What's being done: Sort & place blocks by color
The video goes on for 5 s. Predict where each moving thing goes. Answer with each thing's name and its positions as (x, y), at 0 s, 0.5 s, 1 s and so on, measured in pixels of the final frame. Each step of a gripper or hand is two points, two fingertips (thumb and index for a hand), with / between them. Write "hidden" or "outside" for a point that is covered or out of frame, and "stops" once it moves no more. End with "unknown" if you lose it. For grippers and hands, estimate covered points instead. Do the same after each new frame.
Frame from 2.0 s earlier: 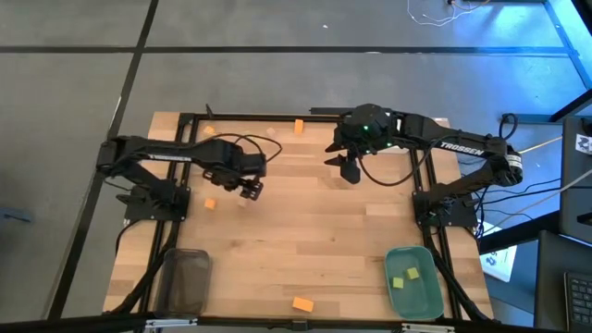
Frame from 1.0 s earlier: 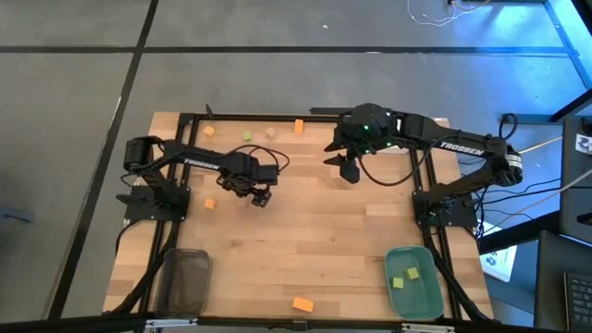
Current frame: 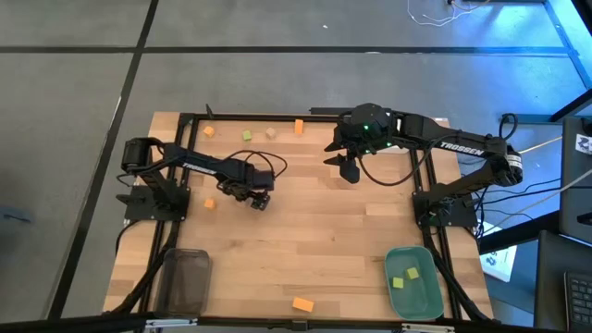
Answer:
tan wooden block: (241, 202) (241, 202) (258, 190) (274, 178) (277, 174) (278, 170) (282, 177) (288, 180) (288, 181) (291, 175) (305, 151)
robot's left gripper: (238, 196)/(254, 204) (245, 198)/(250, 202) (263, 194)/(266, 199) (280, 179)/(280, 184) (286, 172)/(284, 176) (285, 168)/(283, 172) (289, 175)/(287, 179) (296, 178)/(293, 182) (294, 179)/(292, 183) (288, 181)/(285, 187) (274, 165)/(275, 174)
robot's right gripper: (324, 162)/(325, 151) (324, 162)/(325, 151) (324, 162)/(325, 151) (323, 161)/(324, 150) (319, 162)/(318, 150) (295, 171)/(291, 159) (293, 176)/(288, 163) (293, 184)/(287, 172) (291, 185)/(287, 176) (293, 185)/(288, 177) (301, 162)/(300, 153)

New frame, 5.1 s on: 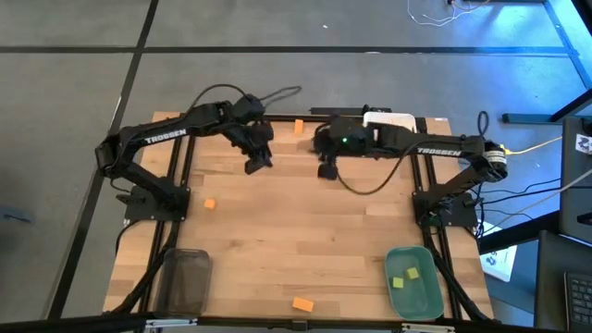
tan wooden block: (308, 146) (368, 127) (380, 129) (385, 130) stops
robot's left gripper: (272, 157)/(273, 166) (264, 139)/(266, 149) (263, 139)/(266, 150) (263, 139)/(266, 150) (253, 137)/(258, 146) (206, 172)/(217, 177) (203, 197)/(213, 202) (205, 202)/(216, 206) (205, 203)/(215, 207) (209, 207)/(215, 210) (208, 239)/(211, 243)
robot's right gripper: (309, 150)/(311, 142) (366, 121)/(373, 116) (378, 128)/(385, 125) (375, 134)/(383, 130) (367, 123)/(380, 117) (361, 102)/(374, 95) (355, 105)/(368, 96) stops

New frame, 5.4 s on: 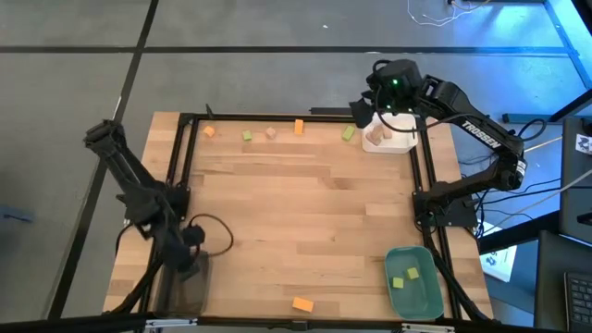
robot's left gripper: (184, 268)/(188, 274) (188, 280)/(192, 285) (189, 277)/(196, 285) (193, 265)/(200, 275) (198, 233)/(201, 245) (235, 234)/(233, 249) (276, 256)/(272, 271) (293, 262)/(287, 275) (299, 277)/(294, 290) (301, 291)/(297, 304) (302, 294)/(298, 307)
robot's right gripper: (350, 104)/(362, 94) (343, 119)/(349, 106) (342, 129)/(345, 115) (344, 158)/(341, 142) (348, 203)/(345, 186) (348, 236)/(346, 219) (349, 231)/(346, 213) (358, 212)/(357, 193) (364, 209)/(362, 190) stops

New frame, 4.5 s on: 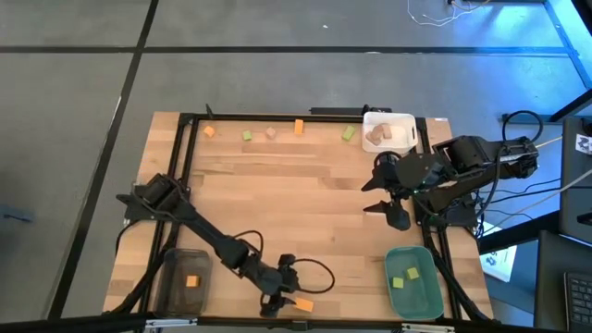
long orange block: (302, 304) (302, 304) (303, 304) (303, 302) (303, 302) (303, 301) (275, 294) (228, 283) (191, 273) (189, 271) hidden
robot's left gripper: (301, 291)/(297, 304) (302, 294)/(298, 307) (302, 296)/(297, 309) (302, 292)/(299, 305) (302, 291)/(299, 304) (299, 298)/(297, 305) (291, 281)/(290, 288) (241, 261)/(242, 268) (177, 276)/(180, 283) (181, 271)/(185, 277) (181, 268)/(187, 278)

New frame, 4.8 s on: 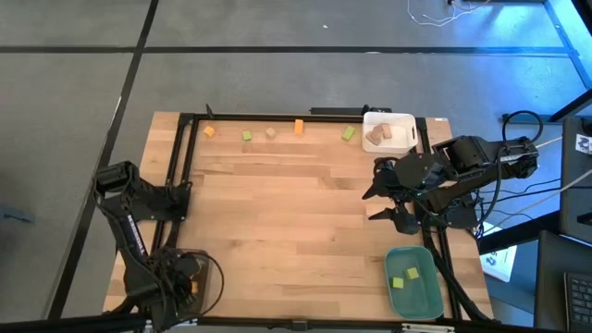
small orange cube: (192, 287) (190, 299) (188, 307) (188, 307) (188, 307) (188, 307) hidden hidden hidden hidden hidden
small orange cube: (209, 131) (209, 131) (209, 131) (209, 131) hidden (209, 131) (209, 131) (209, 131) (210, 131) (213, 132) (221, 137)
human hand: outside outside outside outside outside outside outside (184, 318)/(167, 314) (186, 311)/(166, 309) (188, 306)/(166, 305) outside
robot's left gripper: (181, 268)/(186, 278) (193, 264)/(200, 274) (206, 203)/(216, 211) (202, 154)/(215, 156) (209, 132)/(220, 134) (206, 131)/(216, 135) (207, 131)/(217, 134) (207, 128)/(216, 130) (208, 128)/(217, 130) (213, 131)/(222, 132) (226, 136)/(235, 137)
robot's right gripper: (369, 219)/(363, 199) (347, 206)/(348, 187) (313, 162)/(322, 150) (315, 135)/(326, 125) (315, 119)/(324, 108) (320, 107)/(330, 97) (320, 104)/(330, 94) stops

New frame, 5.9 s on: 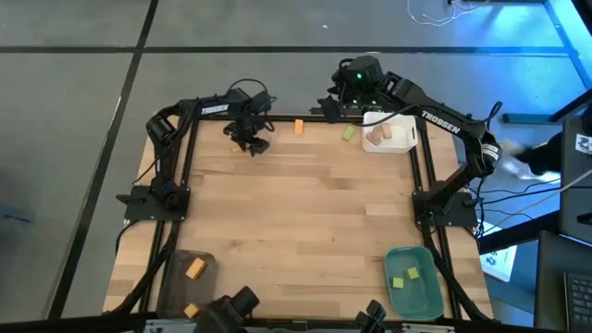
small orange cube: (235, 146) (235, 146) (235, 145) (234, 144) (235, 142) hidden hidden hidden hidden hidden (191, 261)
robot's left gripper: (246, 150)/(253, 155) (235, 140)/(243, 146) (233, 138)/(240, 145) (231, 140)/(238, 147) (231, 140)/(238, 147) (237, 145)/(244, 152) (241, 152)/(247, 159) (239, 152)/(242, 156) (229, 161)/(233, 166) (209, 213)/(214, 217) (190, 269)/(196, 274)
robot's right gripper: (318, 101)/(328, 90) (318, 101)/(328, 91) (319, 101)/(328, 91) (318, 101)/(328, 91) (318, 101)/(328, 90) (318, 101)/(328, 90) (318, 101)/(328, 90) (318, 101)/(328, 90) (315, 125)/(317, 112) (325, 149)/(316, 136) (322, 157)/(314, 144)

